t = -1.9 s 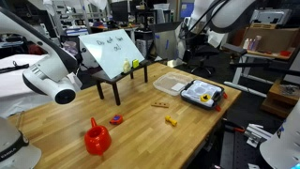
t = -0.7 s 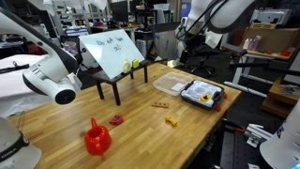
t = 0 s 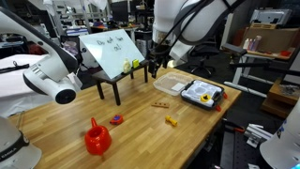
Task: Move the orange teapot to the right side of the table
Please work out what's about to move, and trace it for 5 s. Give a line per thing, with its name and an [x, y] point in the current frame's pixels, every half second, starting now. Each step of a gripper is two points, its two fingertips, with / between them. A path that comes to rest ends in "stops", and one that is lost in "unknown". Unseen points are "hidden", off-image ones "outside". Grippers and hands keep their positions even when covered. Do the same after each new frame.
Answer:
black two-finger gripper: [154, 78]/[165, 68] [153, 78]/[164, 68] [149, 81]/[160, 71] [136, 91]/[148, 80] [128, 97]/[140, 85] [126, 102]/[140, 91] [118, 112]/[135, 102] [113, 117]/[131, 107] [111, 118]/[129, 108] [99, 127]/[120, 116] [89, 136]/[112, 124]

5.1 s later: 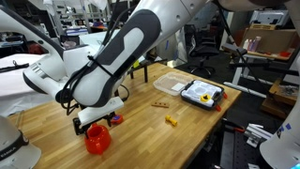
orange teapot: [97, 138] [98, 138] [98, 138] [98, 138] [98, 137] [104, 128] [110, 124] [115, 127] [128, 126] [140, 123] [145, 122]
black two-finger gripper: [88, 139]/[110, 126] [86, 147]/[108, 133] [89, 150]/[110, 136] [94, 147]/[108, 138] [100, 144]/[106, 140] [107, 135]/[112, 131] [114, 130]/[119, 127] [120, 132]/[125, 129] [133, 132]/[137, 129] [142, 129]/[147, 127] [143, 128]/[148, 127]

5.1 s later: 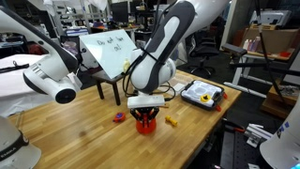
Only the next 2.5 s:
black two-finger gripper: [143, 128]/[149, 127] [137, 127]/[146, 127] [125, 130]/[145, 128] [124, 131]/[147, 126] [135, 128]/[157, 119] [142, 127]/[163, 117]

